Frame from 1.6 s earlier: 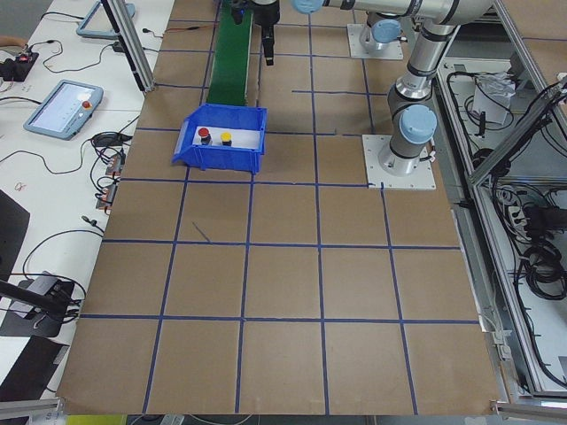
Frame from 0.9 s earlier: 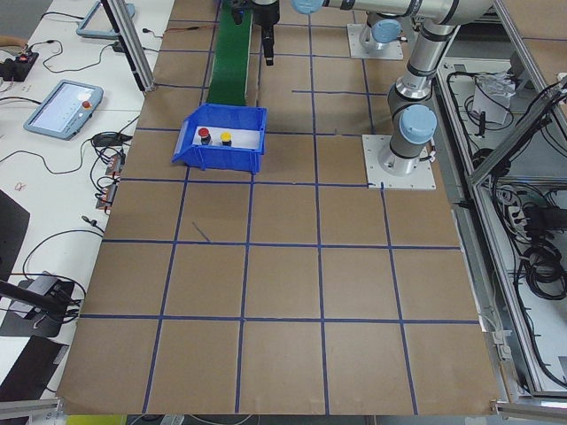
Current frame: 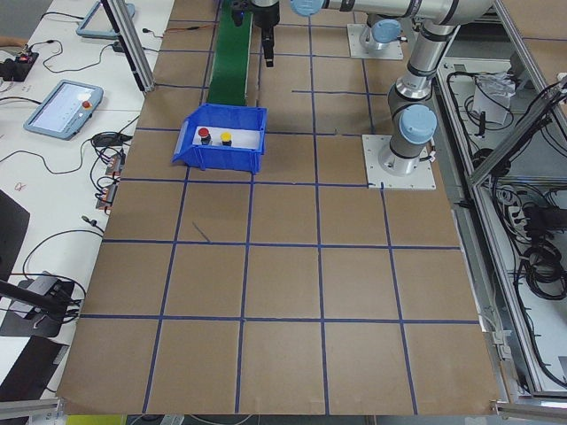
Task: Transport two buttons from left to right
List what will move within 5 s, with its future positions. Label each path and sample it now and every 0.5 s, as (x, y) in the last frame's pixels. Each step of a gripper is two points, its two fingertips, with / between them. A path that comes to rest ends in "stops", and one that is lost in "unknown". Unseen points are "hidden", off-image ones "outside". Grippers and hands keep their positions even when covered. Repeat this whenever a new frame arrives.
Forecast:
yellow push button: (226, 139) (226, 139) (226, 139) (226, 139) (226, 139) (226, 139) (226, 137) (225, 132) (225, 124) (224, 105) (223, 87)
robot's left gripper: (270, 67)/(269, 50) (256, 75)/(257, 57) (237, 109)/(238, 90) (224, 132)/(226, 114) (224, 140)/(226, 122) (224, 143)/(225, 125) (226, 144)/(227, 129) (224, 140)/(225, 132) (226, 122)/(226, 113) (226, 91)/(224, 82) (223, 85)/(222, 77)

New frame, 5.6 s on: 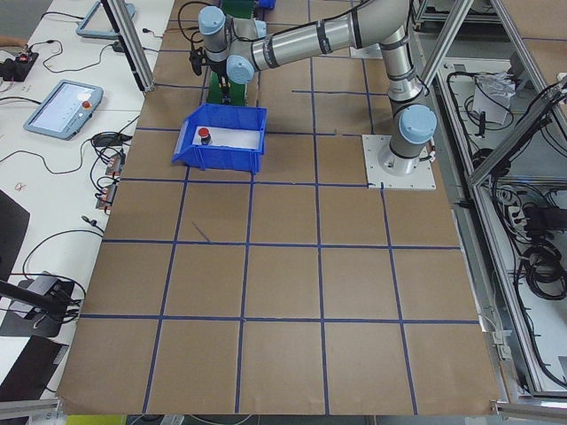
yellow push button: (226, 93) (226, 93) (226, 90) (227, 87) hidden hidden hidden hidden hidden hidden (228, 70)
red push button: (205, 136) (205, 136) (205, 136) (205, 136) (205, 136) (205, 136) (205, 136) (205, 136) (205, 131) (209, 112) (213, 93)
robot's left gripper: (225, 93)/(223, 85) (225, 93)/(223, 82) (227, 88)/(224, 69) (221, 106)/(220, 87) (214, 126)/(216, 107) (209, 136)/(210, 118) (203, 145)/(204, 127) (203, 147)/(203, 130) (203, 141)/(203, 133) (202, 128)/(202, 119) (213, 97)/(211, 88)

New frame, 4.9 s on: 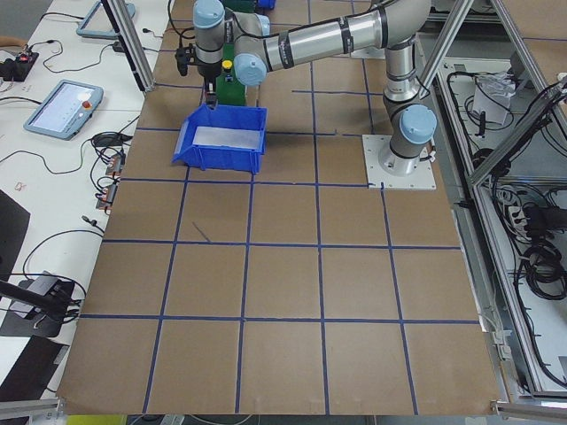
yellow push button: (228, 71) (228, 68) hidden hidden hidden hidden (229, 58) (229, 55) (230, 53) stops
red push button: (211, 98) (219, 81) (222, 86) (224, 91) (225, 93) (225, 91) (226, 88) (226, 85) (226, 83) (227, 81) (227, 78)
robot's left gripper: (210, 105)/(209, 96) (218, 85)/(217, 77) (221, 91)/(220, 83) (221, 95)/(221, 88) (221, 97)/(219, 81) (229, 83)/(228, 66) (254, 76)/(252, 58) (266, 70)/(265, 53) (271, 74)/(272, 57) (264, 71)/(265, 54) (266, 70)/(265, 52)

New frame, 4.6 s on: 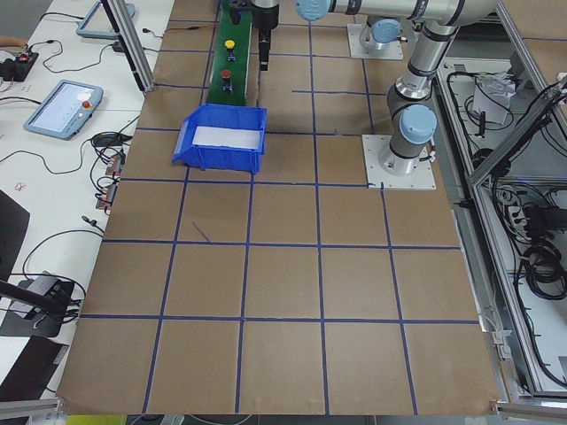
yellow push button: (230, 50) (231, 48) (231, 46) (231, 44) (231, 42) (231, 40) (232, 38) (232, 36) (233, 34) stops
red push button: (227, 81) (227, 78) (227, 75) (228, 72) (228, 70) (228, 68) (228, 65) (229, 63) (229, 61) stops
robot's right gripper: outside outside outside outside outside outside (230, 11)/(231, 1) (228, 16)/(229, 6) (229, 18)/(231, 8) (230, 21)/(232, 11) (229, 29)/(231, 18)

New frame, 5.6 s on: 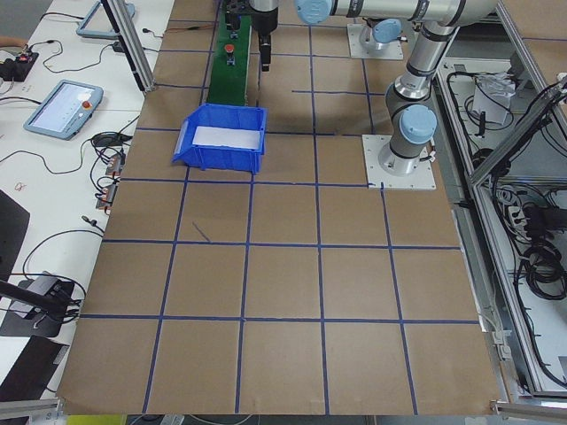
red push button: (229, 55) (230, 53) (230, 51) (230, 48) (230, 46) (231, 45) (231, 43) (232, 41) (232, 39) stops
robot's right gripper: (228, 32)/(229, 24) (233, 11)/(233, 6) outside outside outside outside outside outside outside outside outside

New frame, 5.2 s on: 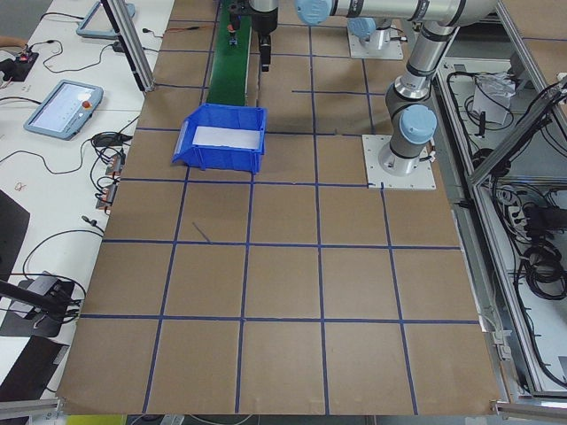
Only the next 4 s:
red push button: (233, 35) (233, 33) (234, 31) (234, 29) (234, 27) (234, 25) (235, 24) (235, 23) hidden
robot's right gripper: outside outside outside outside (228, 5)/outside (228, 19)/(229, 8) (229, 23)/(229, 12) (229, 24)/(230, 14) (229, 14)/(229, 9)

